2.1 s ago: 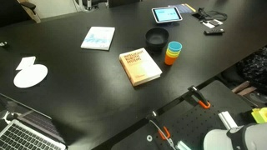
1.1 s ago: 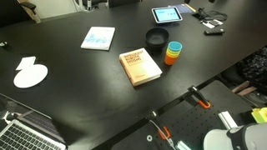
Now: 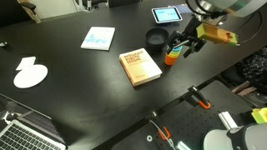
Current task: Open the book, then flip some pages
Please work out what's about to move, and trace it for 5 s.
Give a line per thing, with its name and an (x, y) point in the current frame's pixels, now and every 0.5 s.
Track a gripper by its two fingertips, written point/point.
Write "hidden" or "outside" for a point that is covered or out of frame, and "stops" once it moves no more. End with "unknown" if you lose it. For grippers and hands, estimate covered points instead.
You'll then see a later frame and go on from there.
robot gripper: (168, 54)/(185, 57) (159, 64)/(174, 67) (157, 68)/(173, 70) (156, 66)/(171, 69) (154, 68)/(169, 71) (151, 69)/(166, 71) (150, 67)/(165, 69) (148, 68)/(164, 69) (147, 67)/(163, 68) (146, 66)/(162, 66) (144, 64)/(160, 64)

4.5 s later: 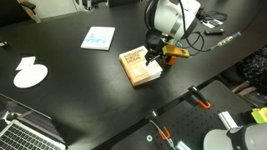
orange and cream hardcover book: (141, 66) (140, 64) (140, 63) (139, 62) (138, 62) (137, 63) (134, 65) (127, 70) stops
robot gripper: (146, 65)/(162, 66) (144, 64)/(159, 64) (141, 62)/(157, 61) (133, 60)/(150, 58) (126, 61)/(144, 58) (120, 68)/(137, 64) (111, 76)/(129, 70) (110, 78)/(129, 71) (122, 74)/(140, 70) (136, 71)/(152, 69) (150, 67)/(165, 67)

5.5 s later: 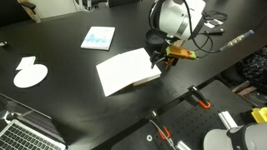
robot gripper: (152, 68)/(166, 70) (150, 72)/(164, 74) (147, 73)/(161, 74) (147, 73)/(161, 74) (146, 71)/(160, 72) (144, 69)/(159, 70) (141, 69)/(156, 70) (141, 69)/(156, 70) (147, 71)/(153, 72) (150, 71)/(154, 71) (150, 69)/(153, 69)

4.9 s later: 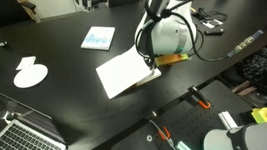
orange and cream hardcover book: (128, 69) (128, 69) (127, 70) (126, 71) (125, 72) hidden hidden hidden hidden (129, 76) (129, 76)
robot gripper: (151, 70)/(154, 69) (148, 68)/(151, 67) (142, 69)/(145, 68) (133, 73)/(136, 71) (125, 77)/(128, 75) (118, 79)/(121, 77) (116, 79)/(122, 77) (116, 83)/(128, 78) (117, 83)/(134, 75) (121, 80)/(139, 72) (127, 76)/(144, 67)

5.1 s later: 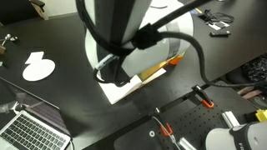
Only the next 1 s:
robot gripper: (129, 75)/(146, 66) (131, 72)/(148, 62) (132, 69)/(151, 59)

